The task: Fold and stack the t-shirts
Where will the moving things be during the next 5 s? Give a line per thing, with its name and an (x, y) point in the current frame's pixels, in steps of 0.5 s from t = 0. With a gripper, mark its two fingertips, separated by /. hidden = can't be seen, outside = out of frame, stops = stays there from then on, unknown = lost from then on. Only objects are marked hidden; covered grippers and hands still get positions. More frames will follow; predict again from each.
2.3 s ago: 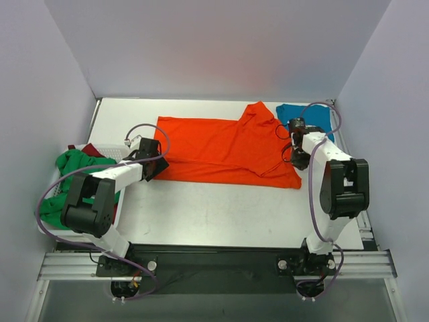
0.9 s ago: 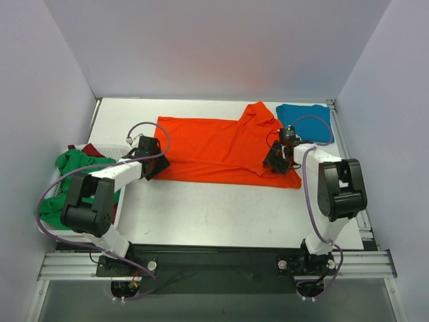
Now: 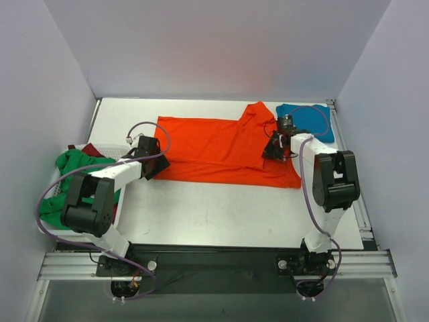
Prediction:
robot's left gripper: (156, 173)/(167, 166) (156, 172)/(167, 164) (156, 172)/(167, 165) (156, 172)/(167, 165) (155, 172)/(166, 164) (155, 171)/(166, 164) (152, 169)/(164, 161) (144, 183)/(155, 176) (146, 180)/(155, 173) (147, 179)/(154, 173) (148, 176)/(150, 174)
robot's right gripper: (262, 156)/(264, 157) (257, 144)/(262, 148) (258, 146)/(266, 150) (254, 156)/(262, 158) (253, 149)/(255, 150) (243, 147)/(246, 147) (252, 142)/(261, 145) (281, 191)/(287, 196) (286, 188)/(292, 194) (288, 183)/(294, 190) (291, 180)/(297, 187)

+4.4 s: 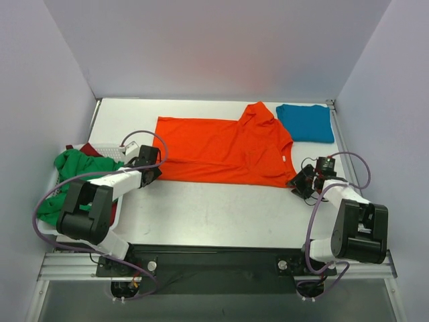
orange t-shirt: (229, 149) (229, 149) (229, 150) (231, 151) (230, 169) (228, 178) stops
robot's left gripper: (147, 179)/(154, 173) (148, 176)/(151, 174) (150, 175)/(150, 175) (153, 174)/(153, 174) (145, 195)/(145, 195) (140, 207)/(145, 203) (141, 178)/(151, 172) (150, 143)/(157, 139) (160, 137)/(165, 134) (156, 140)/(162, 136) (155, 142)/(161, 138)
robot's right gripper: (288, 184)/(293, 190) (291, 180)/(297, 188) (295, 183)/(297, 185) (301, 185)/(302, 186) (305, 203)/(307, 205) (304, 212)/(313, 226) (297, 176)/(311, 189) (274, 132)/(288, 137) (265, 129)/(276, 132) (268, 125)/(279, 128) (269, 126)/(279, 129)

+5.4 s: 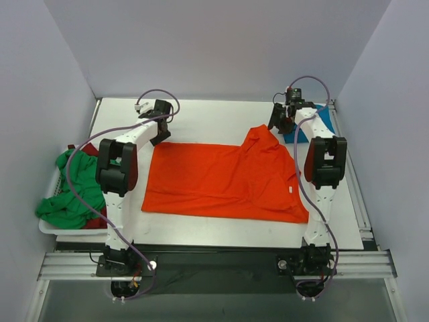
orange t-shirt: (227, 178) (227, 178) (227, 178) (227, 178) (228, 178) (227, 179) (227, 181) (226, 186) (226, 188) stops
robot's left gripper: (156, 143)/(162, 140) (159, 144)/(159, 144) (160, 144)/(160, 144) (161, 143)/(161, 143) (159, 142)/(159, 142) (157, 142)/(157, 142) (154, 145)/(154, 145) (151, 156)/(151, 156) (149, 161)/(149, 161) (148, 167)/(148, 167) (147, 171)/(147, 171)
robot's right gripper: (269, 129)/(279, 133) (270, 126)/(279, 130) (269, 132)/(273, 135) (269, 132)/(270, 133) (275, 125)/(276, 126) (276, 132)/(277, 133) (281, 138)/(283, 139) (286, 153)/(288, 154) (286, 163)/(288, 164) (288, 168)/(289, 169) (289, 172)/(291, 173)

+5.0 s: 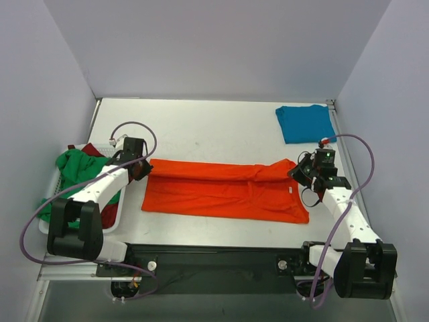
robot's left gripper: (147, 172)/(147, 172) (144, 184)/(151, 178) (154, 170)/(163, 165) (183, 168)/(193, 165) (185, 170)/(195, 168) (185, 171)/(195, 169) (190, 171)/(201, 169) (237, 166)/(248, 168) (250, 172)/(260, 174) (255, 175)/(261, 176) (256, 178)/(256, 178)
robot's right gripper: (289, 173)/(291, 174) (285, 184)/(292, 190) (278, 169)/(287, 174) (257, 164)/(268, 167) (254, 170)/(259, 170) (256, 178)/(259, 178) (251, 189)/(254, 189) (297, 174)/(302, 178) (289, 182)/(293, 186) (286, 179)/(289, 183) (287, 183)/(288, 184)

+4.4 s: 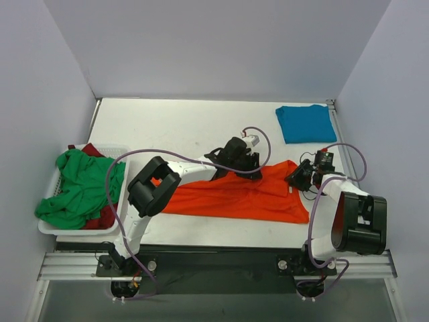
robot's left gripper: (254, 175)/(262, 177) (257, 177)/(258, 177) (252, 181)/(253, 182) (248, 187)/(250, 188) (247, 192)/(249, 193) (246, 197)/(248, 198) (246, 194)/(248, 195) (239, 182)/(241, 183) (244, 184)/(246, 185) (252, 196)/(254, 197) (251, 199)/(252, 200)
robot's right gripper: (286, 179)/(290, 183) (286, 183)/(288, 184) (287, 190)/(288, 191) (284, 199)/(286, 200) (281, 200)/(286, 204) (281, 183)/(287, 187) (263, 184)/(269, 186) (258, 191)/(265, 193) (251, 203)/(257, 204) (285, 168)/(292, 172) (284, 168)/(290, 171)

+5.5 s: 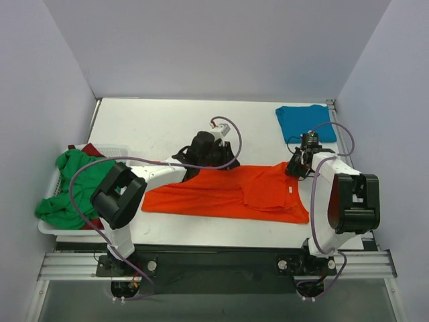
robot's left gripper: (237, 164)/(239, 164) (222, 170)/(224, 170) (222, 169)/(224, 169) (221, 169)/(223, 168) (220, 169)/(223, 168) (213, 157)/(221, 156) (189, 191)/(193, 191) (190, 199)/(194, 199) (210, 211)/(213, 212) (239, 189)/(244, 190) (218, 217)/(220, 217)
robot's right gripper: (286, 173)/(288, 174) (283, 166)/(293, 172) (285, 170)/(287, 171) (293, 166)/(295, 167) (292, 179)/(293, 180) (291, 172)/(301, 179) (266, 188)/(277, 194) (262, 186)/(272, 191) (242, 150)/(253, 153) (233, 132)/(248, 132) (243, 153)/(254, 154)

